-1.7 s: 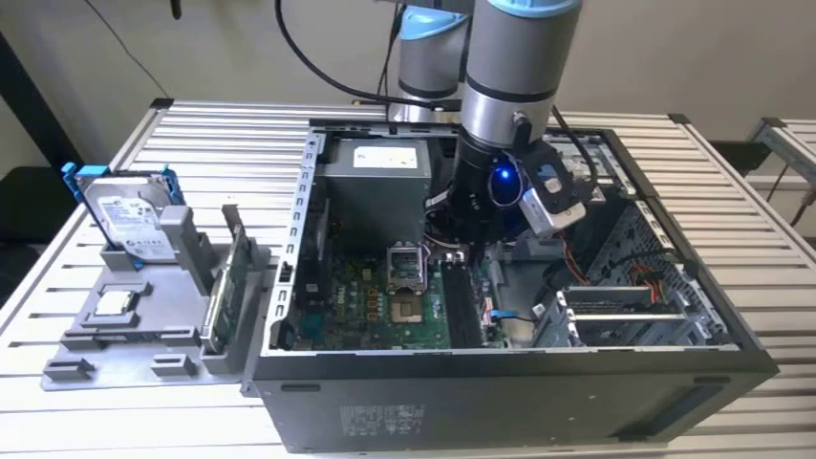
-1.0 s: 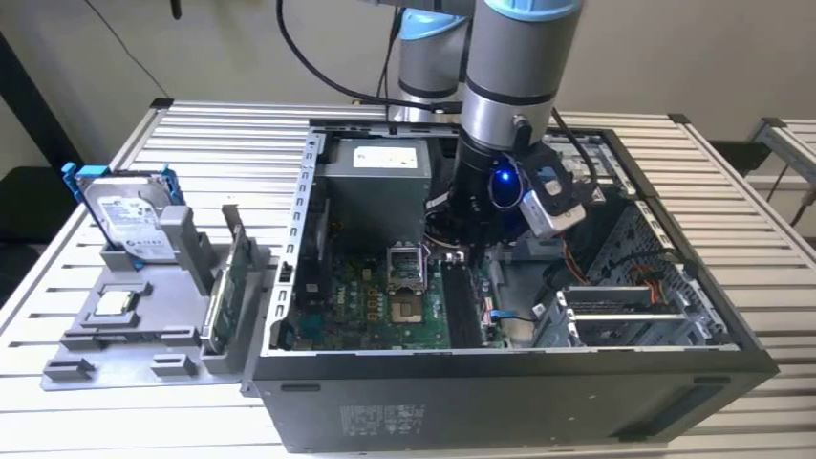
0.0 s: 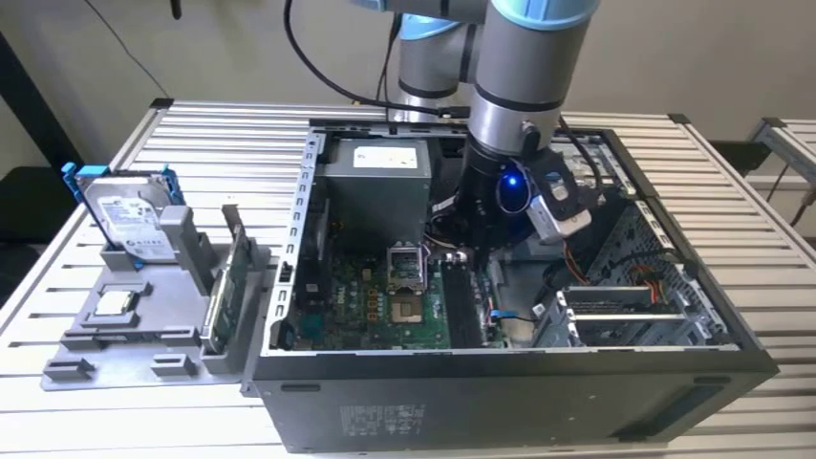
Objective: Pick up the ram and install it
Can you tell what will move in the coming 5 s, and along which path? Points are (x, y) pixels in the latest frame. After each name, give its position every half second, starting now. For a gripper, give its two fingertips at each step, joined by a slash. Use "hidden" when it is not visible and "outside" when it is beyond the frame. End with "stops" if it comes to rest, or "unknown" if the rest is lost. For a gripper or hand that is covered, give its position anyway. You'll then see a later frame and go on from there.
RAM stick: (481, 274) (479, 279) (478, 283) (479, 288) (480, 292) (481, 296) (479, 299) stops
gripper: (480, 265)/(476, 266) (479, 269)/(475, 269) (478, 274)/(475, 274) (477, 279)/(474, 279) (478, 282)/(475, 282) (480, 287)/(476, 287) stops

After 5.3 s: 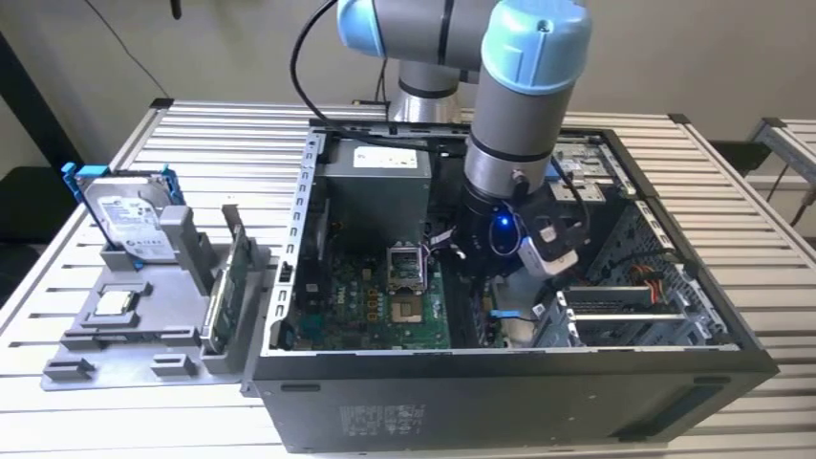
gripper: (476, 291)/(473, 291) (476, 292)/(472, 292) (476, 292)/(472, 292) (476, 292)/(472, 292) (476, 292)/(472, 292) (476, 292)/(472, 292) (475, 293)/(472, 293) (475, 293)/(472, 293) (478, 293)/(469, 293) (481, 283)/(472, 284) (484, 274)/(474, 274)

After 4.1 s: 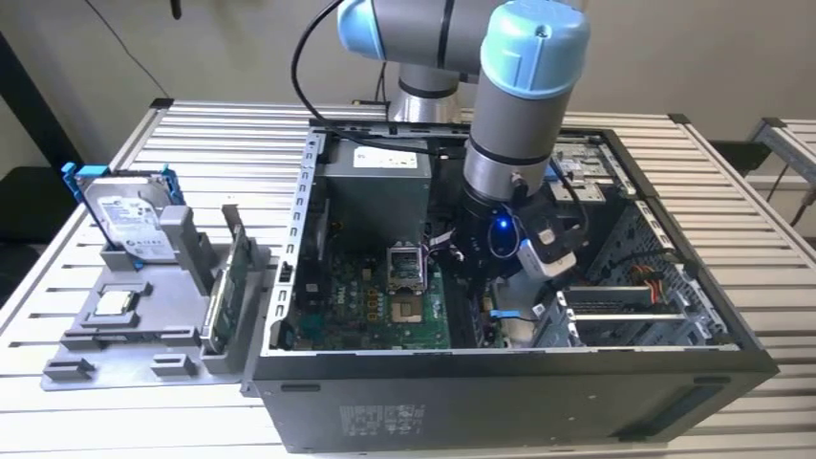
gripper: (479, 292)/(469, 292) (482, 281)/(472, 281) (484, 274)/(474, 274) stops

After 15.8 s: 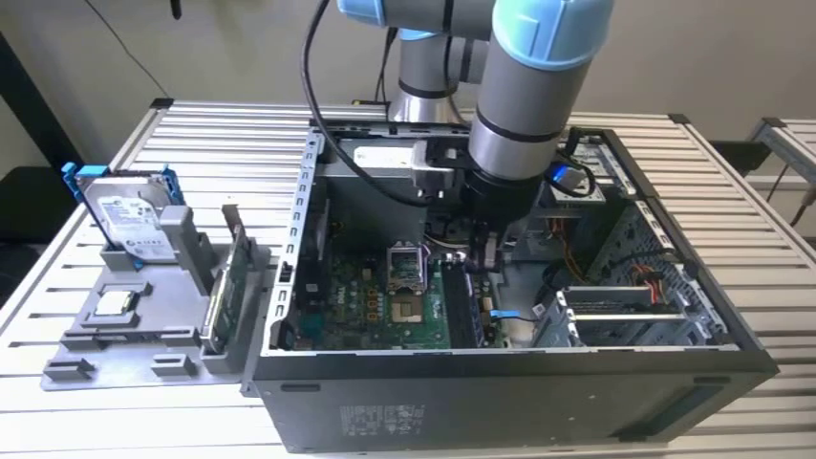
gripper: (474, 269)/(474, 269) (473, 271)/(473, 271) (472, 272)/(473, 272) (473, 275)/(473, 275) (475, 276)/(475, 277) (476, 280)/(476, 280) (476, 285)/(476, 285) (477, 288)/(477, 288) (477, 288)/(477, 289) (477, 292)/(477, 293) (476, 296)/(476, 296)

